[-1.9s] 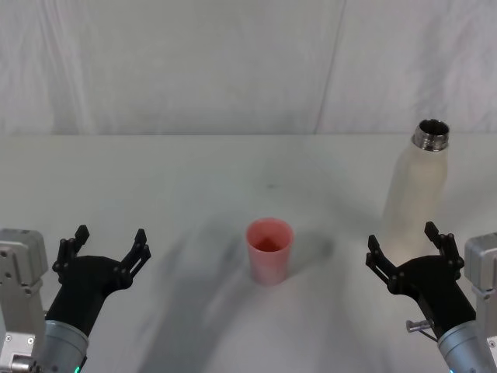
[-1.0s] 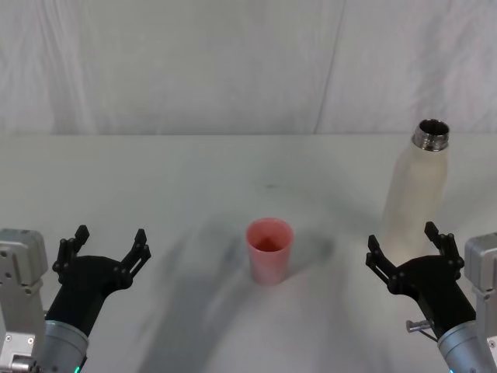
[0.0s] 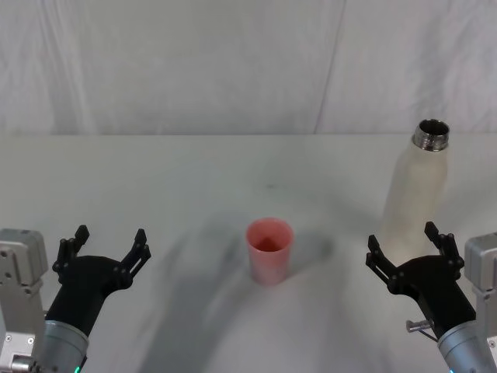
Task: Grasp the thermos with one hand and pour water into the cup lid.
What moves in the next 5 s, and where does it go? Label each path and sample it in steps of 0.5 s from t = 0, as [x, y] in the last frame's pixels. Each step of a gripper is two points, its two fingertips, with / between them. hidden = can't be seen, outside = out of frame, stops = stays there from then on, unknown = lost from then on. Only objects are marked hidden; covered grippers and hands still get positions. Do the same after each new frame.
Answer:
robot's right gripper: [372, 237]/[426, 227] [382, 225]/[433, 219] [384, 216]/[436, 208] [393, 209]/[444, 203] [401, 205]/[451, 201] [398, 202]/[448, 197] [395, 196]/[444, 191] [391, 190]/[440, 184] [389, 188]/[438, 183] [387, 187]/[435, 181] [388, 187]/[434, 182]

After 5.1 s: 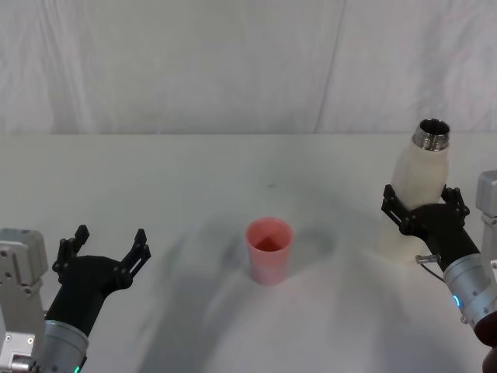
cream thermos bottle: [415, 194] [417, 192] [426, 168] [401, 156] [378, 152] [359, 177] [350, 191] [349, 198] stops
robot's right gripper: [389, 187]/[434, 182] [391, 184]/[437, 179] [395, 166]/[444, 152] [385, 150]/[431, 119] [353, 170]/[390, 129] [332, 197]/[360, 154] [324, 217]/[345, 173] [326, 220]/[343, 176] [328, 219]/[343, 175] stops

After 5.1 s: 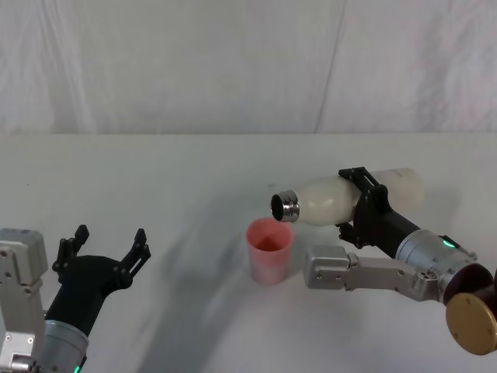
cream thermos bottle: [353, 197] [353, 197] [353, 192] [354, 187] [356, 184] [358, 180] [359, 176] [360, 173] [358, 176] [354, 176] [353, 162]
robot's right gripper: [332, 217]/[341, 174] [334, 217]/[341, 175] [334, 215]/[339, 172] [335, 209]/[339, 167] [336, 207]/[340, 164] [339, 202]/[344, 159] [340, 197]/[345, 155] [340, 196]/[345, 153] [339, 198]/[344, 156] [333, 197]/[346, 153] [328, 180]/[353, 136]

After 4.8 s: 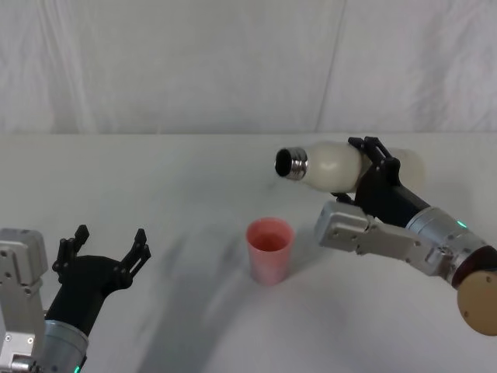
cream thermos bottle: [353, 169] [353, 153] [364, 148] [387, 141] [409, 134] [427, 139] [433, 164] [436, 181] [434, 188] [433, 194] [433, 196]
robot's right gripper: [330, 187]/[351, 143] [329, 173]/[356, 129] [339, 164]/[372, 122] [356, 148]/[401, 114] [380, 135]/[429, 110] [397, 140]/[447, 124] [401, 160]/[449, 148] [412, 177]/[459, 170] [411, 183]/[458, 177] [407, 189]/[454, 182] [407, 190]/[453, 183]

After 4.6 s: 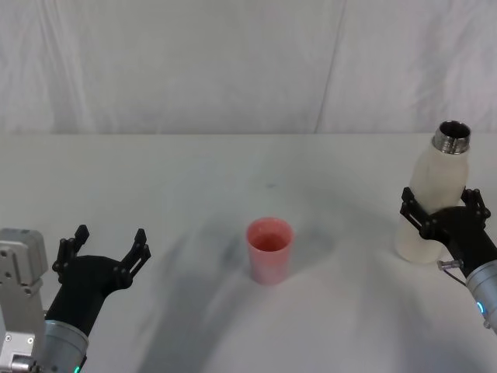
robot's right gripper: [407, 189]/[453, 182] [407, 189]/[453, 183] [406, 190]/[454, 183] [406, 190]/[454, 184] [410, 191]/[459, 185] [408, 194]/[456, 187] [409, 198]/[458, 190] [414, 202]/[464, 194] [420, 209]/[470, 200] [405, 225]/[455, 215] [384, 244]/[433, 231]

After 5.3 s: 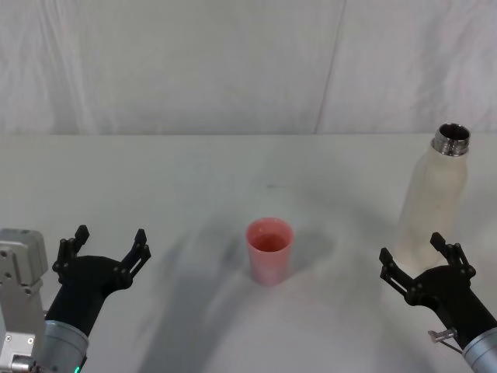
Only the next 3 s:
robot's right gripper: [384, 250]/[431, 237] [381, 253]/[428, 240] [381, 253]/[428, 240] [377, 249]/[424, 236] [371, 247]/[418, 234] [367, 251]/[414, 237] [366, 253]/[412, 240]

